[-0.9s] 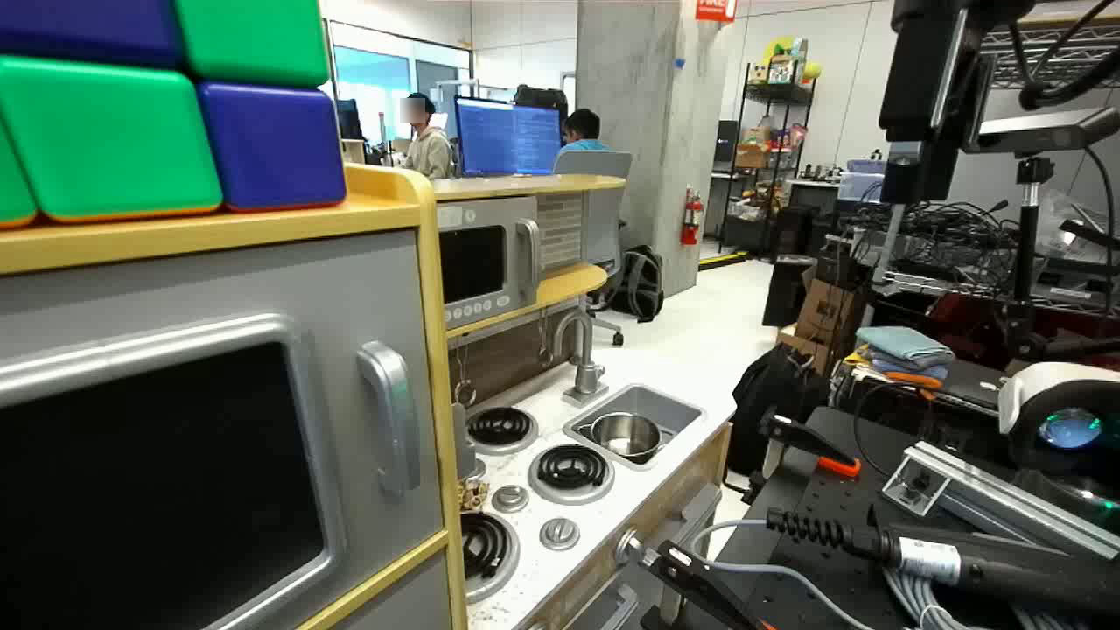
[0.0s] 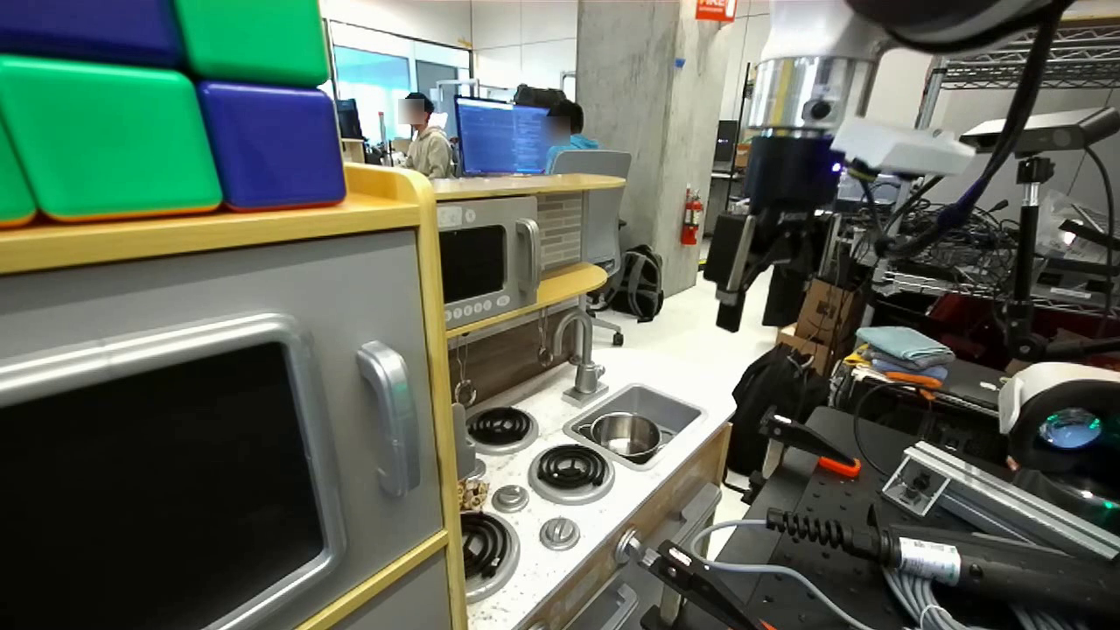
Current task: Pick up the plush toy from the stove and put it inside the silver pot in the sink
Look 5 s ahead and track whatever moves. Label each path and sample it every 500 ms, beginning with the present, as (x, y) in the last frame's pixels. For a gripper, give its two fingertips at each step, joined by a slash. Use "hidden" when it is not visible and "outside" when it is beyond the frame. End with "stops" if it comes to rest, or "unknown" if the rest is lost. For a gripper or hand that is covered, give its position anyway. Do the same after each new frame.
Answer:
gripper: (787, 313)/(733, 327) (730, 365)/(671, 380) (680, 359)/(619, 363) (583, 400)/(523, 398) (551, 468)/(492, 459) (548, 469)/(490, 464) (491, 483)/(428, 490) (493, 465)/(433, 480) (502, 462)/(444, 479) (516, 472)/(461, 485) (488, 475)/(463, 479)

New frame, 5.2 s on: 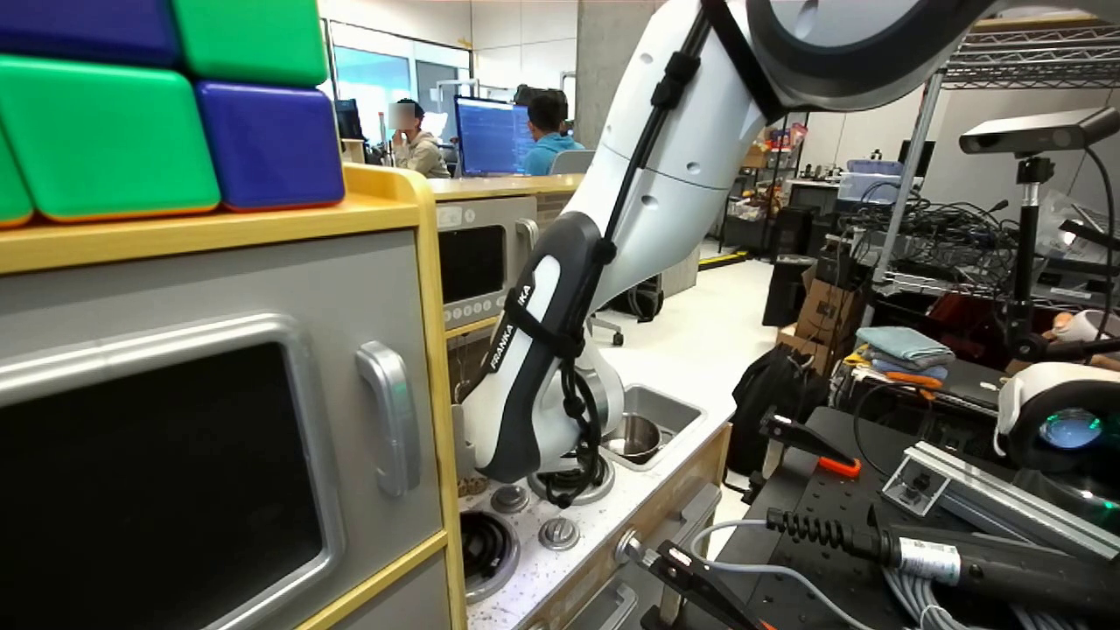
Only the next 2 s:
brown spotted plush toy: (474, 479) (521, 446) (567, 413) (591, 428) (615, 442)
gripper: (479, 474)/(466, 476) (493, 457)/(487, 457) (574, 413)/(568, 412) (626, 393)/(620, 392) (641, 404)/(618, 401)

